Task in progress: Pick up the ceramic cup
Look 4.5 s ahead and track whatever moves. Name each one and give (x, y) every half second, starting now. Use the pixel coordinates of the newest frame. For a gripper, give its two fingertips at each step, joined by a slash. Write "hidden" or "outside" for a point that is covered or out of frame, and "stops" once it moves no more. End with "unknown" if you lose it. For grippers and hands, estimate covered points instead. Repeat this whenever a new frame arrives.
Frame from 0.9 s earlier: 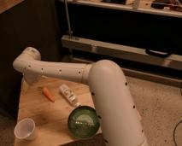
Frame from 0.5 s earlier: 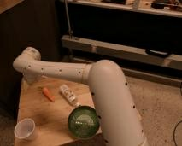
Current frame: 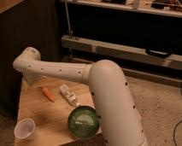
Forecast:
translucent white cup: (26, 129) (26, 129) (26, 129) (26, 129) (26, 129) (26, 129) (26, 129) (26, 129) (28, 127) (31, 125)
robot's right gripper: (44, 80)/(26, 92) (44, 80)/(26, 92) (44, 80)/(26, 92) (45, 81)/(26, 93) (50, 90)/(30, 104) (43, 99)/(22, 114) (37, 109)/(14, 128) (43, 112)/(21, 128) (40, 120)/(30, 127) (39, 122)/(37, 123)

